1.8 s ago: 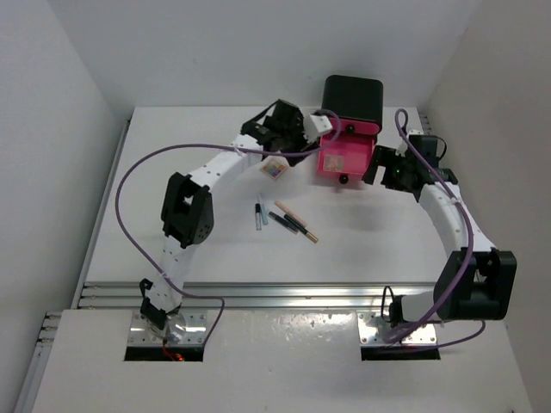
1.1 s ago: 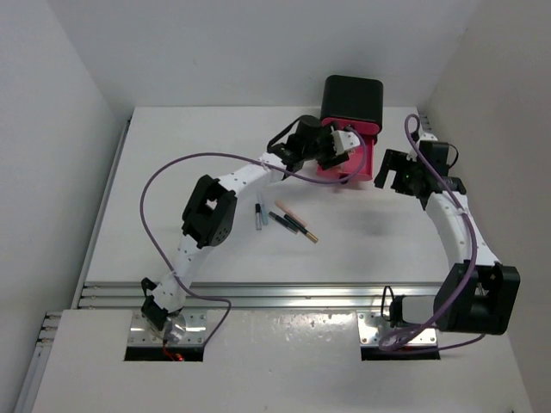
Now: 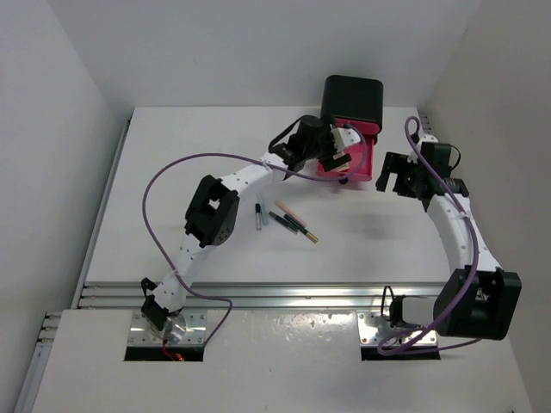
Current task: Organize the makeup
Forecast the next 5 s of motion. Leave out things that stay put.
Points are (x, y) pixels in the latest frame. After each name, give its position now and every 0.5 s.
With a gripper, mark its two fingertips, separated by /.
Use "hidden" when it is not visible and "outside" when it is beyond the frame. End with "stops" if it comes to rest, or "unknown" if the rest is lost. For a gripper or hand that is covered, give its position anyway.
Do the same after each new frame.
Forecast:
colorful eyeshadow palette: hidden (274, 169) (274, 169) (274, 169) (275, 167) hidden hidden hidden hidden hidden (335, 161)
robot's left gripper: (334, 133)/(343, 158) (270, 131)/(291, 144) (260, 161)/(279, 174) (266, 163)/(284, 174) (267, 166)/(281, 176) (308, 134)/(316, 153) (340, 138)/(346, 159) (337, 142)/(343, 164) (336, 141)/(343, 165) (318, 116)/(333, 137) (225, 127)/(249, 138)
robot's right gripper: (378, 183)/(408, 189) (367, 178)/(397, 183) (355, 176)/(385, 178) (358, 179)/(389, 179) (365, 177)/(396, 177) (375, 177)/(406, 180) (377, 179)/(409, 182) (378, 181)/(410, 185) (378, 181)/(409, 185) (373, 177)/(390, 180) (341, 195)/(360, 199)

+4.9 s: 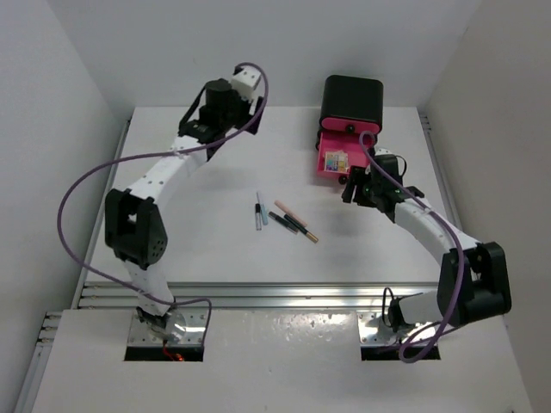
colorful eyeshadow palette: (335, 161) (335, 161) (335, 161) (336, 160) (337, 145) hidden hidden hidden hidden hidden hidden
pink drawer with black knob: (345, 157) (345, 157) (345, 157) (345, 156) (346, 147) (348, 136) (349, 133) stops
robot's left gripper: (238, 105)/(261, 117) (214, 156)/(237, 163) (209, 151)/(233, 156) (210, 158)/(233, 162) (210, 157)/(233, 161) (209, 154)/(232, 160) (214, 151)/(236, 156) stops
robot's right gripper: (344, 195)/(363, 198) (336, 189)/(352, 192) (340, 181)/(350, 183) (341, 180)/(348, 181) (344, 158)/(351, 158) (345, 142)/(352, 143) (342, 145)/(355, 147) (343, 146)/(358, 149) (343, 147)/(358, 151) (342, 143)/(353, 146) (345, 145)/(353, 147)

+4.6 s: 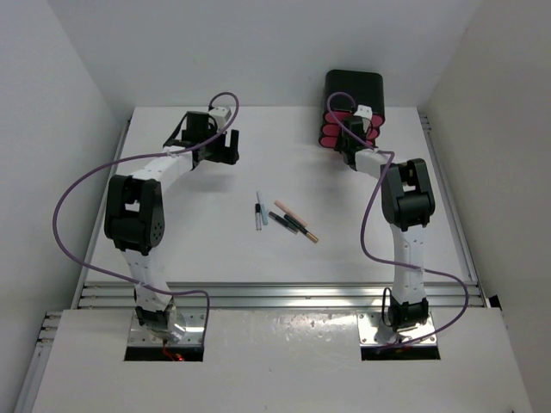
pink drawer with black knob: (348, 142) (348, 141) (348, 144) (347, 154) (346, 159) stops
peach makeup stick: (290, 213) (290, 213) (290, 213) (290, 213) (290, 213) (290, 213) (291, 212) (297, 209) (311, 187) hidden (341, 169)
robot's left gripper: (217, 152)/(238, 157) (217, 152)/(238, 157) (217, 152)/(238, 157) (217, 153)/(238, 158) (215, 164)/(236, 169) (212, 175)/(233, 180) stops
robot's right gripper: (343, 144)/(353, 146) (345, 145)/(353, 147) (347, 148)/(352, 149) (342, 175)/(349, 176) (311, 187)/(323, 183) (280, 208)/(286, 203) (282, 207)/(287, 202) (291, 203)/(294, 201) (303, 189)/(303, 188) (330, 151)/(331, 150) (329, 161)/(340, 145)

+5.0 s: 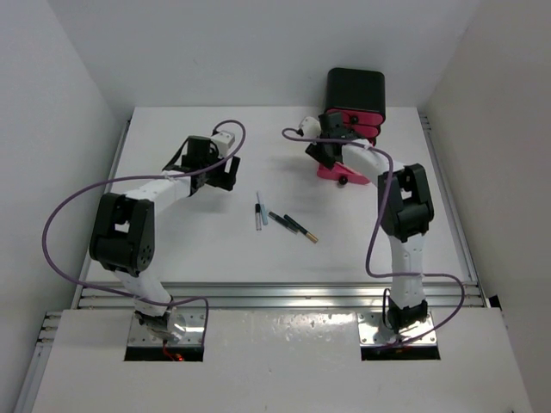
black and gold makeup pencil: (300, 228) (300, 228) (301, 227) (306, 218) (315, 187) (346, 160) (345, 168) (345, 168) (345, 168) hidden hidden
dark eyeliner pen: (283, 222) (283, 222) (283, 222) (283, 222) (283, 222) (283, 222) (283, 222) (284, 222) (288, 220) (315, 192) hidden
robot's left gripper: (214, 172)/(235, 181) (218, 176)/(239, 186) (220, 179)/(241, 188) (219, 179)/(240, 188) (218, 177)/(239, 187) (217, 177)/(238, 187) (217, 177)/(238, 187) (217, 177)/(238, 187) (217, 180)/(238, 189) stops
robot's right gripper: (329, 160)/(340, 145) (299, 218)/(304, 211) (306, 241)/(314, 232) (317, 231)/(318, 230) (325, 195)/(326, 194) (353, 159)/(354, 157) (354, 151)/(366, 136) (279, 215)/(291, 197) (285, 220)/(289, 215) (311, 197)/(313, 195) (343, 160)/(346, 154)

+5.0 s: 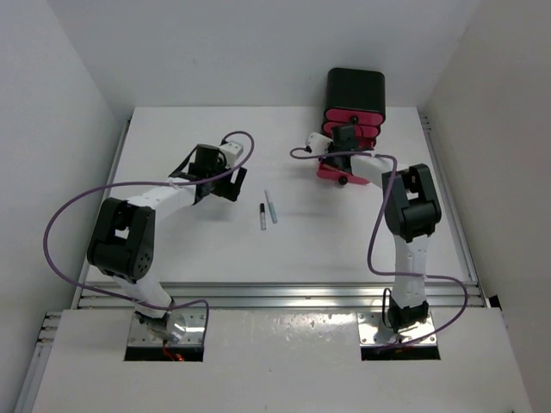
light blue makeup pen: (270, 206) (273, 206) (275, 205) (278, 205) (293, 196) (321, 174) (346, 157) (343, 156) (342, 160) (341, 164) (342, 164)
clear tube with black cap: (263, 216) (267, 216) (270, 216) (269, 216) (267, 216) (266, 216) (266, 216) (266, 216) (266, 216) (264, 213) (291, 179)
robot's left gripper: (219, 182)/(240, 192) (226, 182)/(246, 193) (223, 193)/(243, 205) (222, 199)/(242, 210) (222, 199)/(242, 210) (222, 198)/(242, 210) (228, 192)/(247, 204) (240, 188)/(259, 204) (258, 201)/(279, 212) (266, 213)/(267, 213) (298, 179)/(299, 180)
robot's right gripper: (343, 162)/(346, 155) (339, 152)/(352, 137) (270, 191)/(280, 185) (274, 199)/(282, 195) (283, 204)/(287, 202) (305, 184)/(306, 183) (338, 157)/(346, 144) (348, 146)/(365, 128) (353, 187)/(379, 179) (365, 198)/(393, 192) (375, 205)/(403, 200)

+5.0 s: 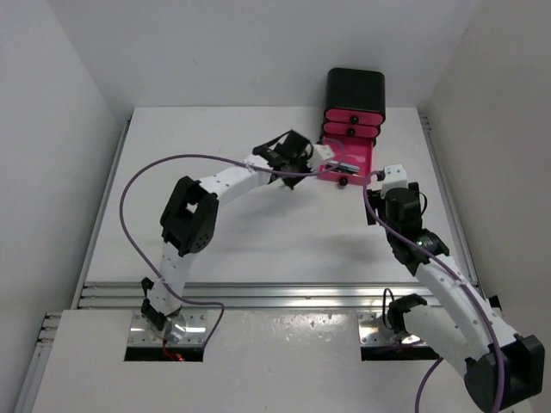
pink drawer with black knob: (346, 159) (346, 159) (346, 160) (346, 160) (346, 160) (346, 159) (346, 158) (347, 150) (349, 141) stops
light blue makeup pen: (342, 164) (342, 165) (342, 166) (343, 166) (342, 166) (342, 165) (343, 163) (344, 149) hidden hidden hidden
clear tube with black cap: (291, 179) hidden hidden (343, 157) hidden hidden hidden hidden hidden hidden hidden
robot's left gripper: (299, 179)/(299, 180) (346, 153)/(346, 154) (349, 133)/(354, 159) (285, 118)/(307, 139) (214, 199)/(241, 211) (199, 208)/(226, 215) (201, 207)/(228, 214) (202, 211)/(229, 219) (204, 209)/(231, 216) (203, 210)/(230, 217) (209, 210)/(235, 220)
robot's right gripper: (375, 205)/(403, 200) (385, 208)/(414, 205) (395, 208)/(426, 204) (363, 199)/(387, 199) (338, 181)/(356, 182) (342, 177)/(350, 178) (342, 175)/(350, 176) (342, 160)/(350, 160) (344, 142)/(352, 142) (341, 148)/(354, 148) (353, 174)/(368, 174)

